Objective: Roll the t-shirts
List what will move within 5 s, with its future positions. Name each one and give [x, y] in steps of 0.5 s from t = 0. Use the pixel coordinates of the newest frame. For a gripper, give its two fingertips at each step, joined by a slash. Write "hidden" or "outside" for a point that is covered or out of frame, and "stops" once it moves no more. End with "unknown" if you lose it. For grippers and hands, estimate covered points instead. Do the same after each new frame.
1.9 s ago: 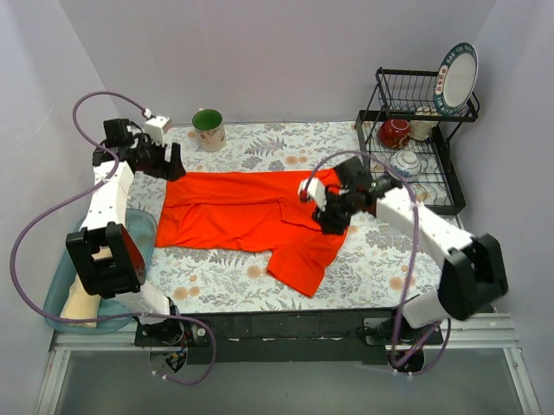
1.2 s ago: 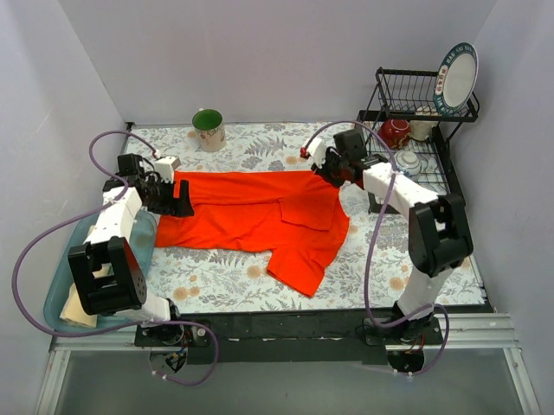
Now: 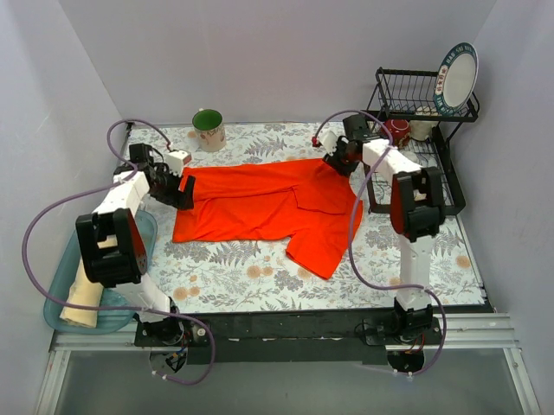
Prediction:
orange-red t-shirt: [278, 207] [278, 207] [278, 207] [278, 207] [278, 207] [278, 207] [278, 207] [278, 206] [276, 204] [274, 199] [274, 195]
robot's left gripper: [175, 198]/[194, 206] [175, 224]/[185, 241] [173, 226]/[186, 241] [170, 225]/[185, 240] [170, 226]/[182, 244] [177, 228]/[178, 242] [179, 239]/[179, 249] [175, 237]/[175, 238] [177, 239]/[177, 240] [179, 217]/[179, 219] [178, 216]/[179, 217]
robot's right gripper: [339, 174]/[344, 165] [343, 234]/[344, 221] [336, 281]/[329, 267] [332, 285]/[326, 274] [326, 276]/[326, 276] [330, 276]/[330, 276] [331, 276]/[331, 276] [332, 271]/[332, 271] [336, 239]/[336, 239] [349, 208]/[349, 208] [348, 186]/[348, 186]

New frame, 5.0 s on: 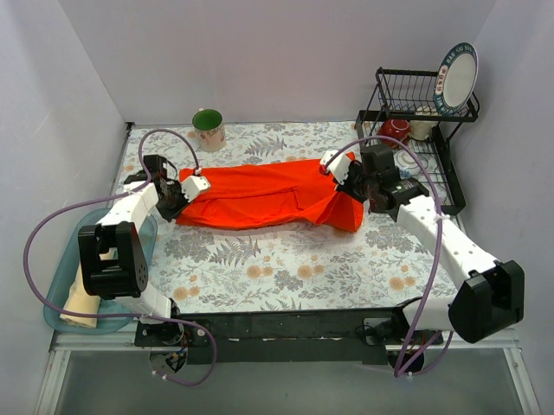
orange-red t-shirt: [274, 195] [273, 193] [272, 190] [271, 189] [271, 188] [270, 187] [269, 187] [269, 187] [267, 189] [263, 194] [260, 198]
robot's left gripper: [178, 215]/[179, 217] [174, 209]/[175, 210] [175, 202]/[176, 203] [176, 196]/[177, 197] [176, 196]/[177, 197] [170, 190]/[178, 194] [170, 167]/[183, 173] [188, 198]/[193, 200] [191, 208]/[195, 209] [183, 223]/[186, 225] [178, 231]/[182, 233]
robot's right gripper: [348, 185]/[348, 185] [343, 172]/[343, 172] [340, 160]/[340, 160] [336, 155]/[336, 155] [333, 153]/[333, 153] [332, 152]/[333, 151] [342, 166]/[347, 158] [350, 202]/[354, 195] [356, 210]/[360, 204] [357, 217]/[357, 217] [352, 223]/[354, 217]

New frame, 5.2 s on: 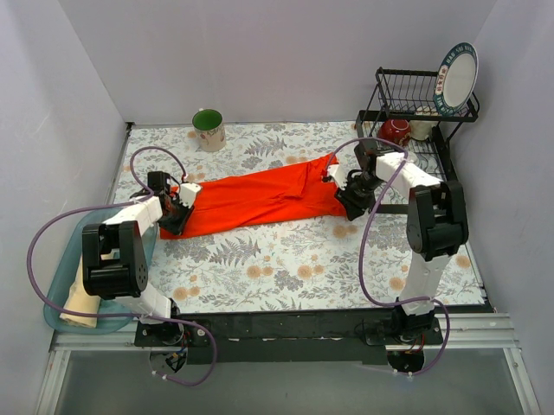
robot's left gripper: [178, 230]/[182, 232] [177, 230]/[182, 232] [177, 229]/[181, 231] [178, 209]/[188, 214] [263, 176]/[271, 189] [289, 194]/[295, 206] [291, 183]/[298, 195] [298, 188]/[299, 189] [278, 187]/[279, 188] [262, 170]/[274, 173] [211, 167]/[221, 175]
robot's right gripper: [349, 219]/[352, 213] [348, 214]/[348, 214] [355, 204]/[355, 204] [330, 179]/[331, 173] [336, 179]/[338, 175] [344, 177]/[347, 174] [344, 195]/[346, 193] [343, 199]/[345, 197] [343, 201]/[345, 199] [343, 202]/[346, 200] [345, 183]/[348, 181]

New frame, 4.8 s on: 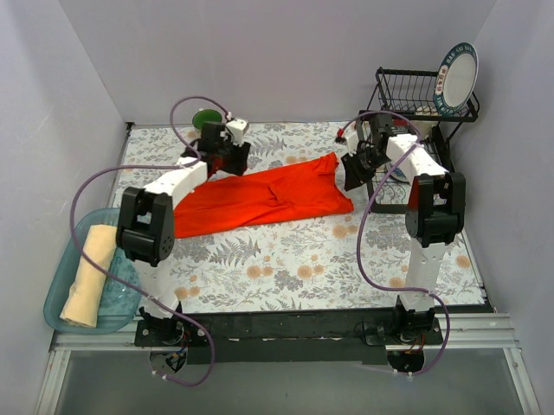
orange-red t-shirt: [260, 198] [260, 198] [261, 197] [261, 196] [261, 194] [261, 188] [262, 185] [262, 184] [262, 184] [262, 184] [262, 198]
robot's left gripper: [235, 162]/[247, 167] [200, 225]/[206, 235] [186, 236]/[190, 247] [186, 238]/[187, 240] [204, 255]/[205, 257] [233, 252]/[236, 264] [196, 239]/[202, 250] [188, 248]/[192, 256] [193, 238]/[199, 250] [188, 241]/[193, 250] [199, 249]/[200, 251]
robot's right gripper: [345, 189]/[348, 187] [341, 185]/[343, 182] [340, 192]/[342, 189] [320, 197]/[320, 197] [318, 176]/[318, 176] [315, 162]/[316, 159] [330, 148]/[333, 143] [329, 163]/[332, 158] stops

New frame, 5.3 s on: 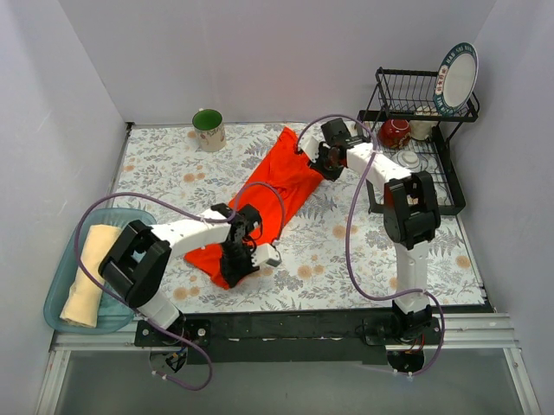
orange-red t-shirt: [261, 207] [263, 225] [266, 223] [273, 217] [279, 209] stops
robot's left gripper: [234, 286]/[234, 288] [275, 270]/[275, 285] [265, 282]/[266, 292] [290, 270]/[292, 279] [308, 253]/[310, 265] [262, 187]/[283, 198] [234, 265]/[249, 259] [238, 281]/[249, 273] [242, 282]/[250, 276] [246, 284]/[250, 280] [249, 282]/[250, 281]
robot's right gripper: [327, 178]/[328, 174] [321, 175]/[323, 172] [318, 168]/[320, 165] [311, 157]/[312, 154] [301, 145]/[304, 138] [324, 123]/[343, 107] [320, 265]/[328, 262] [315, 287]/[322, 289] [309, 285]/[316, 287] [307, 284]/[312, 286] [311, 284]/[311, 284]

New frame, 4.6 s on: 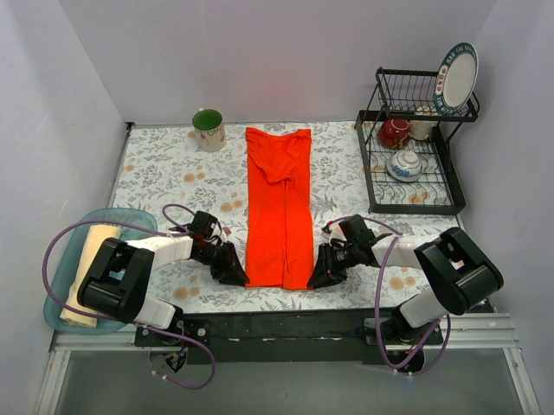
orange-red t-shirt: [280, 209] [280, 209] [280, 208] [280, 203] [280, 198] stops
robot's left gripper: [246, 284]/[250, 281] [250, 282]/[251, 281] [253, 277]/[254, 276] [248, 264]/[249, 263] [248, 252]/[249, 251] [245, 244]/[248, 242] [240, 225]/[250, 226] [252, 252]/[254, 255] [256, 250]/[260, 253] [263, 224]/[268, 228] [255, 230]/[260, 252]
robot's right gripper: [308, 285]/[312, 286] [312, 284]/[312, 284] [314, 274]/[314, 274] [307, 263]/[307, 263] [307, 251]/[307, 251] [309, 246]/[309, 246] [317, 213]/[322, 213] [303, 227]/[305, 225] [304, 233]/[306, 231] [306, 232]/[308, 230] [312, 236]/[314, 233]

